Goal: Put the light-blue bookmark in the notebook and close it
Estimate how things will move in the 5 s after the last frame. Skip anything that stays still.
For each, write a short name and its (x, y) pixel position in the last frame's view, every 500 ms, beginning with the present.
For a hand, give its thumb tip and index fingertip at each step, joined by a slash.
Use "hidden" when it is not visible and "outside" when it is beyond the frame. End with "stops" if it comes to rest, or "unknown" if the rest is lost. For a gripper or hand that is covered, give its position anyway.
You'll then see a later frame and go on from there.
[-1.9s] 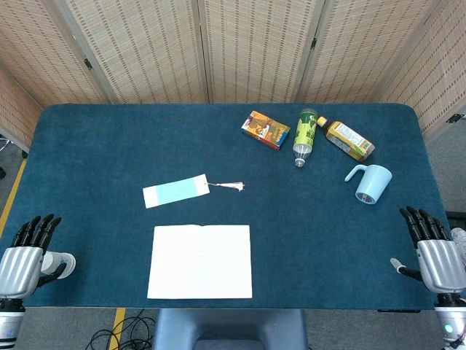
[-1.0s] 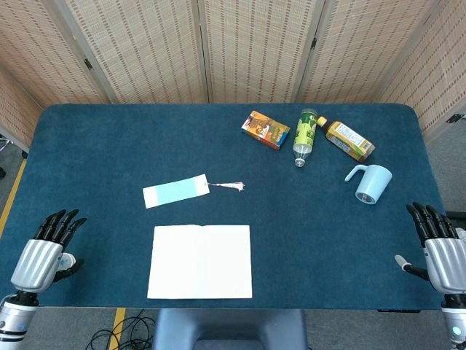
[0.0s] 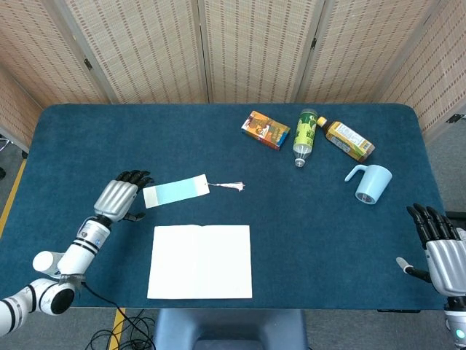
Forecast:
light-blue bookmark with tassel: (176, 191) (176, 191) (176, 191) (176, 191) (177, 191) (180, 193) (186, 202) stops
left robot hand: (144, 214)/(153, 181) (153, 202)/(161, 177) (166, 194)/(167, 177) (172, 191)/(171, 176) (175, 191)/(172, 176) (179, 194)/(177, 179) (187, 200)/(189, 183) (183, 209)/(195, 187) (182, 209)/(194, 190) (182, 207)/(193, 190) (181, 204)/(191, 188)

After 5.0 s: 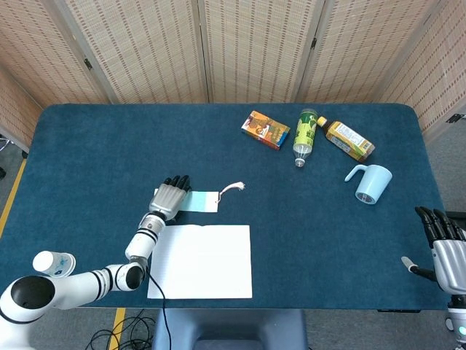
light-blue bookmark with tassel: (186, 201) (186, 198) (186, 199) (194, 198) (216, 219) (226, 267) (225, 280) (219, 266) (214, 260) stops
left robot hand: (181, 204)/(191, 188) (181, 202)/(191, 187) (181, 201)/(190, 186) (187, 202)/(197, 184) (208, 222)/(223, 205) (223, 265)/(240, 255) (225, 277)/(241, 270) (220, 269)/(236, 261) (213, 265)/(228, 255) (205, 257)/(221, 244) (185, 253)/(198, 243)

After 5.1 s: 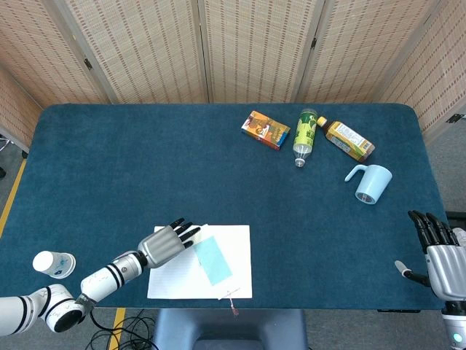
left robot hand: (181, 253)/(193, 243) (182, 252)/(194, 242) (191, 252)/(203, 241) (200, 258)/(214, 247) (210, 276)/(226, 266) (219, 295)/(235, 287) (226, 299)/(241, 291) (233, 302)/(246, 294) (230, 303)/(243, 294) (226, 304)/(239, 296) (226, 306)/(239, 297)
right robot hand: (396, 262)/(408, 212) (398, 264)/(412, 213) (401, 265)/(415, 215) (402, 265)/(417, 215) (402, 265)/(417, 215) (403, 265)/(417, 216) (405, 266)/(420, 217) stops

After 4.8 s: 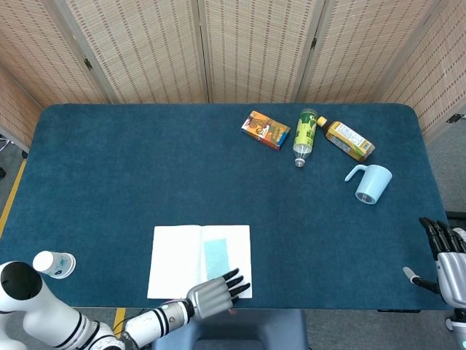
white notebook with yellow spine: (200, 262) (200, 262) (200, 262) (200, 262) (200, 262) (200, 262) (200, 262) (200, 262) (201, 262) (204, 262) (210, 259)
left robot hand: (225, 307)/(238, 299) (226, 303)/(240, 295) (220, 303)/(233, 295) (215, 288)/(230, 277) (189, 258)/(208, 240) (158, 255)/(181, 229) (141, 266)/(167, 240) (140, 278)/(166, 254) (151, 284)/(175, 263) (159, 286)/(182, 268) (167, 286)/(186, 273)
right robot hand: (404, 268)/(419, 219) (406, 269)/(422, 219) (405, 268)/(420, 219) (405, 268)/(421, 218) (404, 265)/(419, 216) (400, 265)/(414, 215) (396, 265)/(408, 215) (393, 265)/(404, 215) (394, 266)/(405, 215) (396, 266)/(409, 216) (399, 267)/(412, 217)

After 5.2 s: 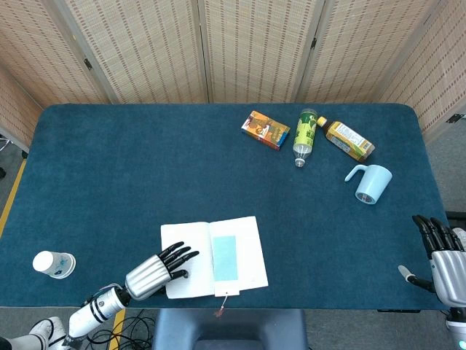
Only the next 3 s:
white notebook with yellow spine: (213, 257) (220, 256) (231, 254) (238, 254) stops
left robot hand: (171, 285)/(187, 275) (185, 284)/(198, 277) (207, 282)/(226, 276) (221, 271)/(249, 257) (187, 245)/(205, 214) (121, 231)/(120, 193) (92, 241)/(83, 202)
right robot hand: (400, 267)/(413, 217) (402, 266)/(416, 217) (406, 267)/(422, 217) (409, 267)/(428, 218) (407, 264)/(423, 215) (400, 262)/(412, 212) (396, 262)/(406, 213)

